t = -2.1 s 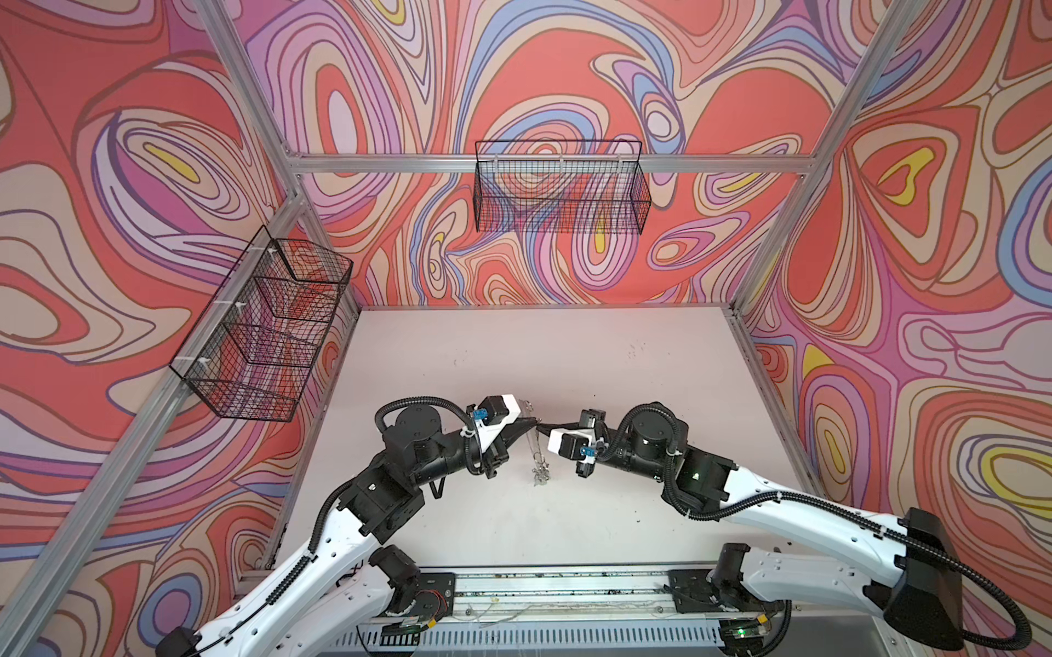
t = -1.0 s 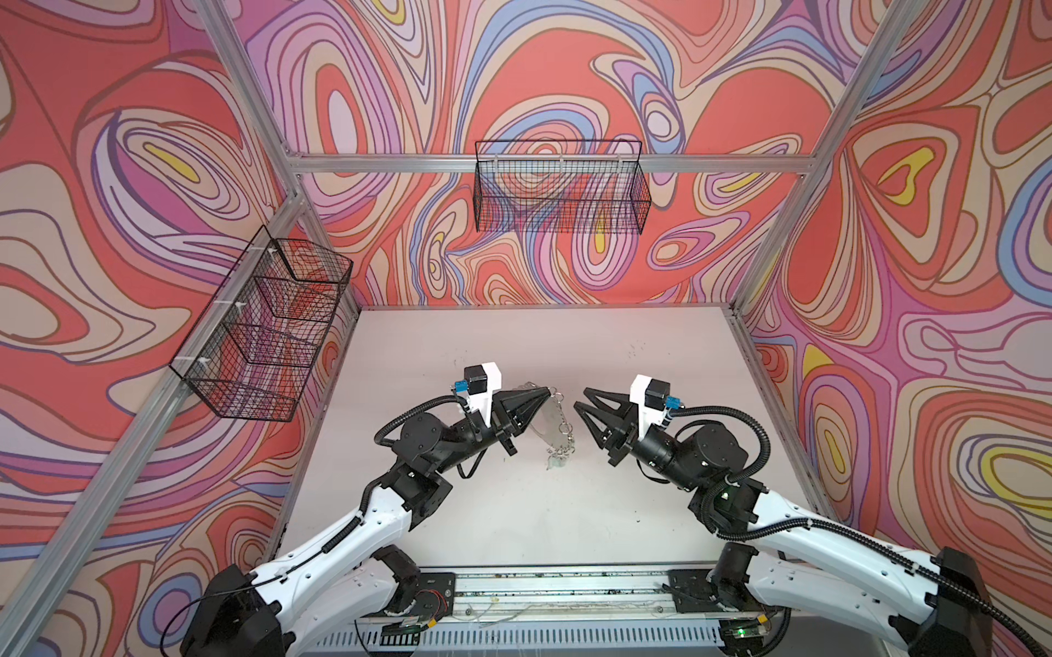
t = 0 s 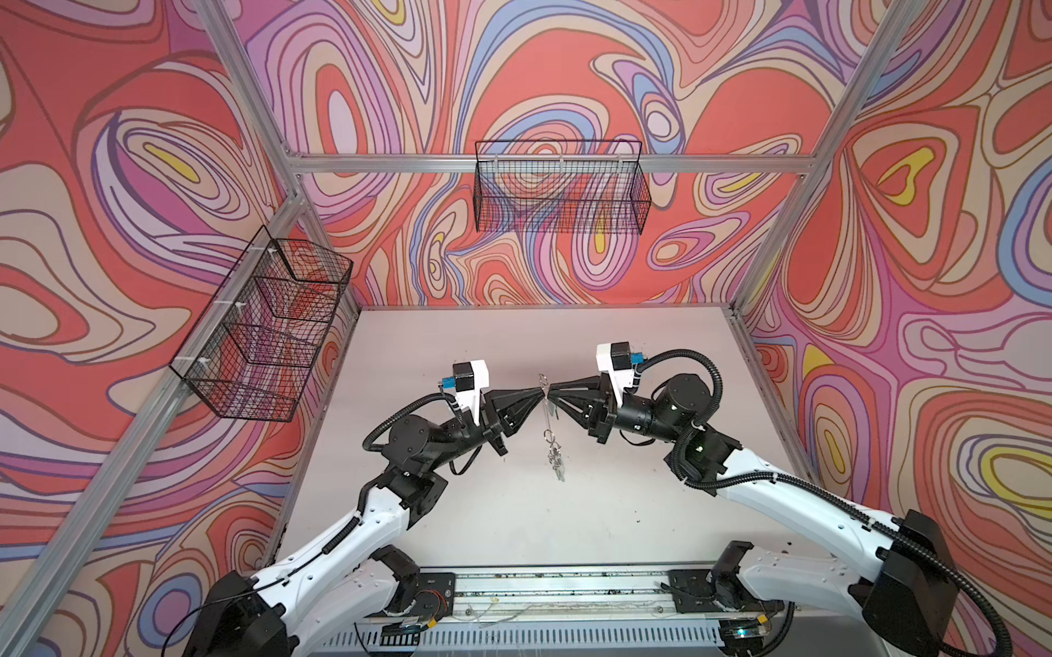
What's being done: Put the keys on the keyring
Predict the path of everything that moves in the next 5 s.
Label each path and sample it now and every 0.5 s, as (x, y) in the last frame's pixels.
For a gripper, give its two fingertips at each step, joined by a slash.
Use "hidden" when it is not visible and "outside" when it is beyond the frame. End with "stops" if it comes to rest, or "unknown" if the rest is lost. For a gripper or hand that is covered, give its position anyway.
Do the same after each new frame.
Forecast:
small key with pale green head: (549, 393) (549, 393) (553, 396) (561, 403) (562, 419) (557, 422) (556, 422) (555, 420) (554, 405) stops
robot's left gripper: (542, 392)/(542, 392) (543, 393)/(543, 393) (539, 388)/(541, 393) (538, 402)/(543, 410) (540, 413)/(545, 422) (546, 410)/(549, 415) (550, 413)/(551, 414) (545, 414)/(545, 414) (545, 396)/(545, 396) stops
robot's right gripper: (549, 393)/(550, 389) (547, 392)/(547, 392) (562, 391)/(562, 391) (560, 398)/(560, 398) (557, 407)/(557, 407) (553, 413)/(553, 413) (553, 412)/(553, 412) (564, 409)/(567, 399) (558, 413)/(562, 400) (550, 409)/(556, 395) (555, 404)/(555, 403)

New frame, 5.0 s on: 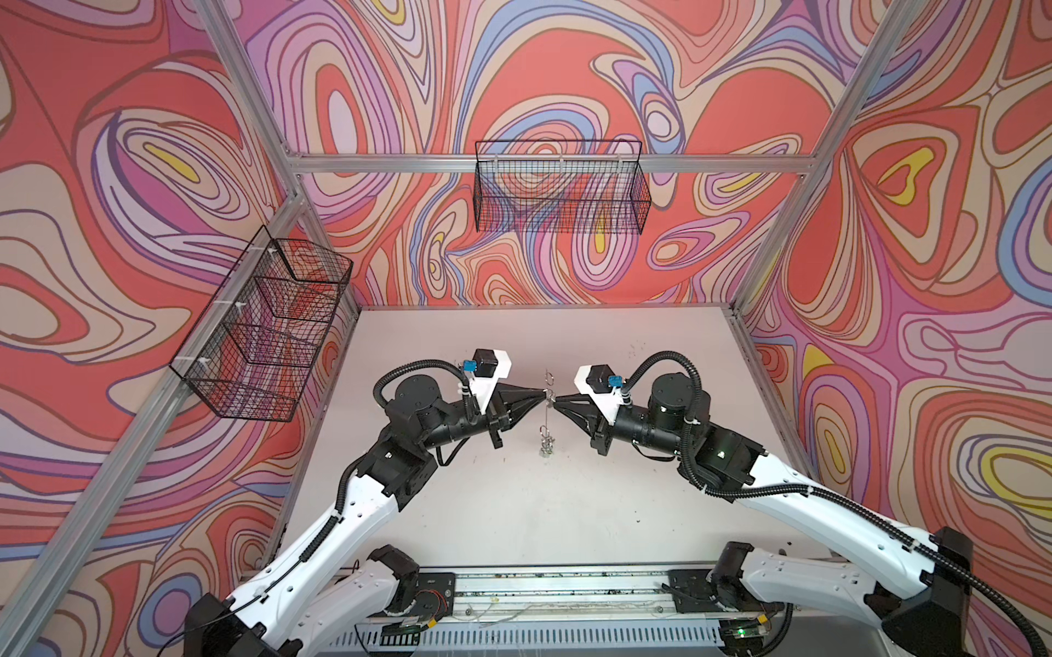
metal keyring plate with small rings: (547, 412) (549, 422) (543, 420) (544, 417) (554, 412) (548, 422) (547, 417) (547, 426) (547, 435) stops
small key with pale green head: (554, 401) (556, 401) (558, 401) (561, 401) (557, 404) (559, 404) (559, 406) (557, 413) (556, 420) stops
robot's left gripper: (544, 394)/(544, 394) (547, 393)/(547, 393) (551, 389)/(551, 389) (550, 388)/(550, 389) (550, 389)/(550, 389) (550, 390)/(550, 390) (547, 387)/(551, 395) (541, 399)/(545, 407) (540, 413)/(543, 419) stops
robot's right gripper: (554, 405)/(556, 402) (553, 403)/(553, 403) (554, 411)/(557, 404) (570, 393)/(574, 383) (558, 394)/(560, 386) (555, 390)/(555, 390) (556, 394)/(556, 394) (554, 400)/(554, 400) (551, 411)/(551, 411) stops

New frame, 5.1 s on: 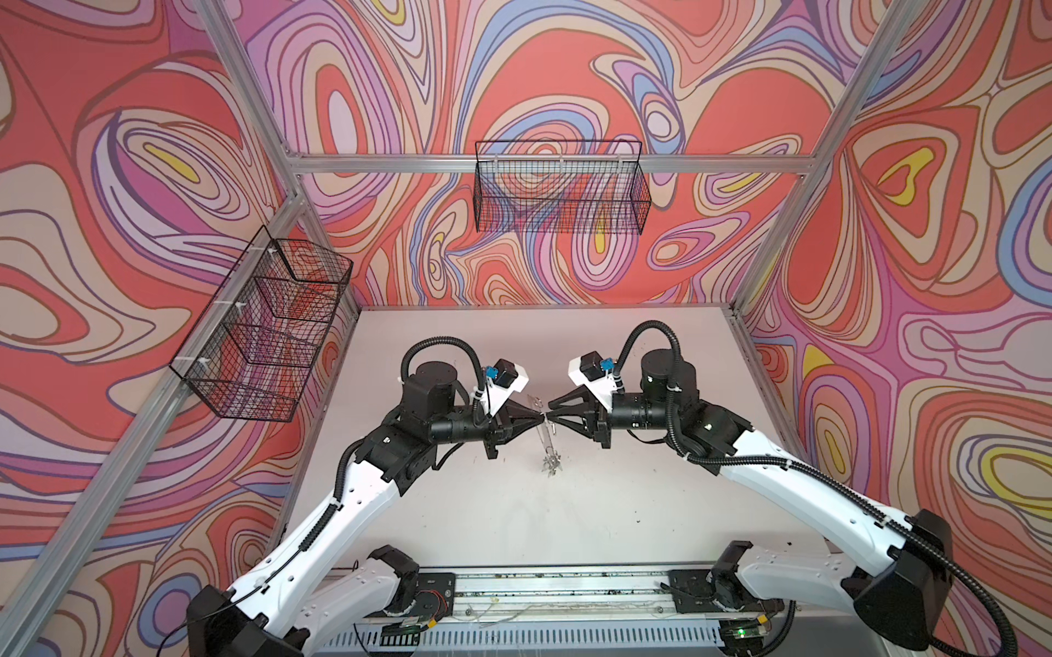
metal keyring plate with small rings: (544, 434) (543, 418) (543, 412) (540, 417) (534, 414) (541, 411) (551, 413) (545, 414) (545, 417) (549, 424) (548, 433)
small key with pale green head: (549, 422) (552, 403) (553, 392) (552, 394) (547, 399) (550, 400) (555, 403) (555, 404) (555, 406) (557, 412) (558, 419)
robot's left gripper: (542, 418)/(543, 418) (541, 396)/(541, 396) (542, 391)/(542, 392) (542, 391)/(542, 391) (542, 388)/(542, 388) (543, 388)/(543, 388) (545, 391)/(545, 391) (547, 392)/(547, 393) (547, 392)/(547, 392) (541, 392)/(545, 401) (539, 415)/(542, 421)
robot's right gripper: (548, 415)/(549, 407) (563, 400)/(566, 389) (556, 391)/(558, 386) (555, 386)/(555, 386) (547, 391)/(547, 391) (558, 396)/(561, 388) (555, 392)/(557, 383) (551, 389)/(552, 384) (550, 389)/(550, 389) (553, 403)/(553, 403) (555, 411)/(555, 411)

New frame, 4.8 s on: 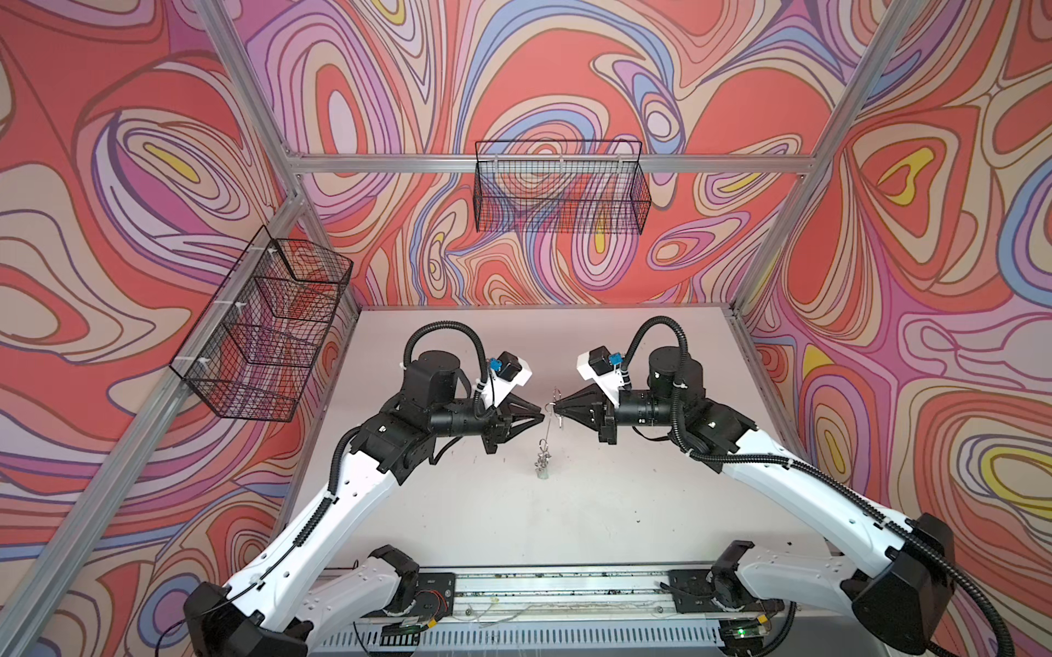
metal keyring plate with small rings: (547, 430) (549, 437) (541, 452) (543, 443) (545, 445) (540, 439) (547, 416) stops
small key with pale green head: (559, 417) (556, 424) (551, 430) (551, 431) (551, 432) (549, 431) (554, 403) stops
robot's left gripper: (540, 412)/(543, 418) (539, 416)/(542, 421) (543, 421)/(543, 422) (542, 420)/(543, 423) (543, 422)/(544, 425) (542, 422)/(542, 423) (545, 390)/(545, 390) stops
robot's right gripper: (555, 407)/(555, 407) (551, 416)/(551, 416) (546, 421)/(546, 421) (546, 422)/(546, 422) (545, 421)/(545, 421) (551, 417)/(552, 408) (566, 400)/(567, 387) (560, 390)/(561, 383) stops

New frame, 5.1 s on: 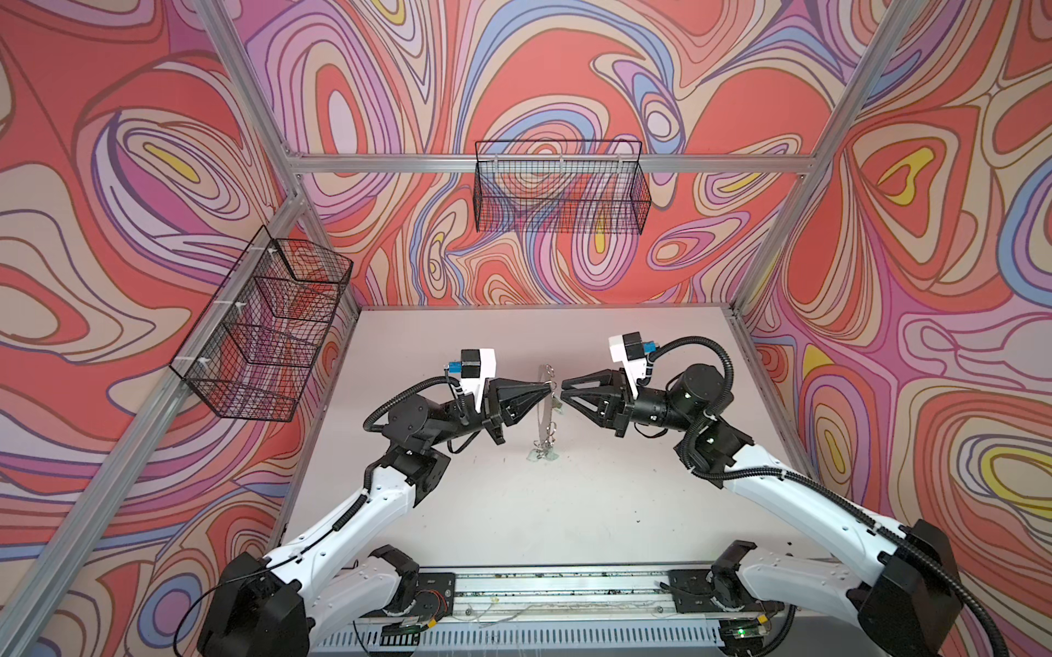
metal keyring plate with small rings: (546, 409) (550, 408) (554, 409) (553, 416) (551, 411) (557, 417) (542, 407) (518, 367) (521, 355) (529, 370) (534, 387)
small key with pale green head: (557, 402) (558, 399) (559, 395) (563, 389) (564, 388) (565, 389) (548, 378) (528, 347) (536, 359) (548, 395) (553, 426)
robot's left gripper: (549, 388)/(549, 389) (550, 387)/(550, 388) (551, 387)/(551, 387) (552, 387)/(552, 387) (552, 389)/(552, 389) (545, 379)/(553, 395) (490, 363)/(523, 395) (461, 379)/(500, 409) (462, 380)/(501, 408) stops
robot's right gripper: (562, 394)/(562, 386) (564, 403)/(568, 389) (551, 408)/(555, 397) (560, 394)/(560, 394) (563, 394)/(563, 393) (567, 394)/(567, 394) (548, 387)/(548, 386) (517, 325)/(517, 325) (533, 364)/(533, 364) (546, 399)/(546, 399) (553, 430)/(553, 430)

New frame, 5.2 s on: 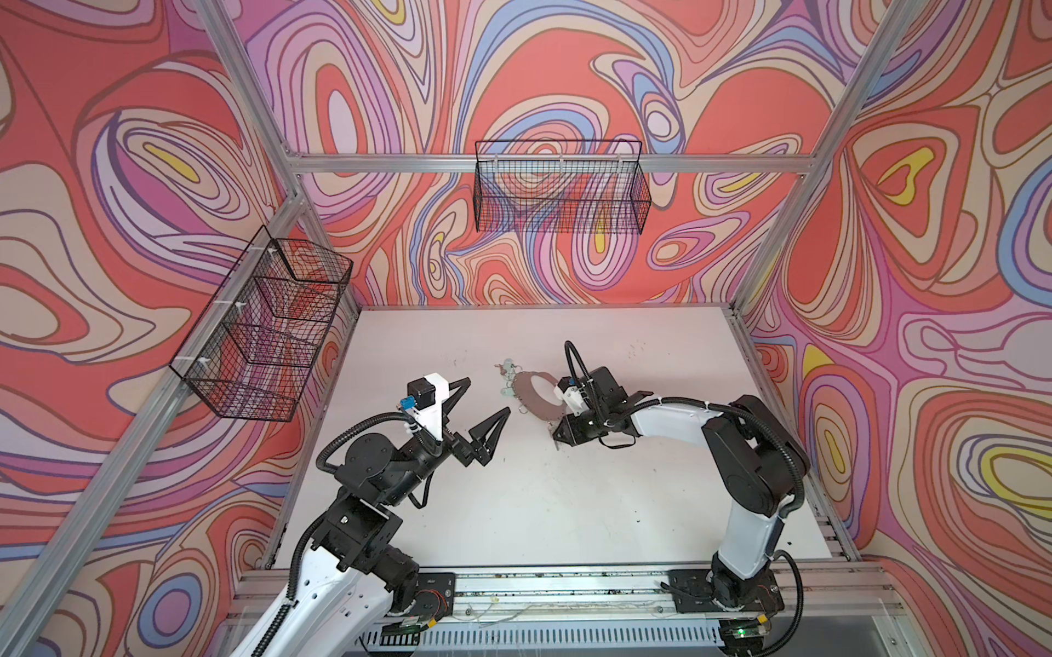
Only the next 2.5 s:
robot's left gripper: (470, 381)/(508, 408) (468, 379)/(507, 401) (424, 387)/(469, 386) (400, 402)/(441, 399) stops
robot's right gripper: (554, 437)/(558, 436) (570, 424)/(586, 418) (629, 391)/(671, 389) (674, 392)/(716, 400) (665, 382)/(704, 387) (667, 381)/(706, 387)

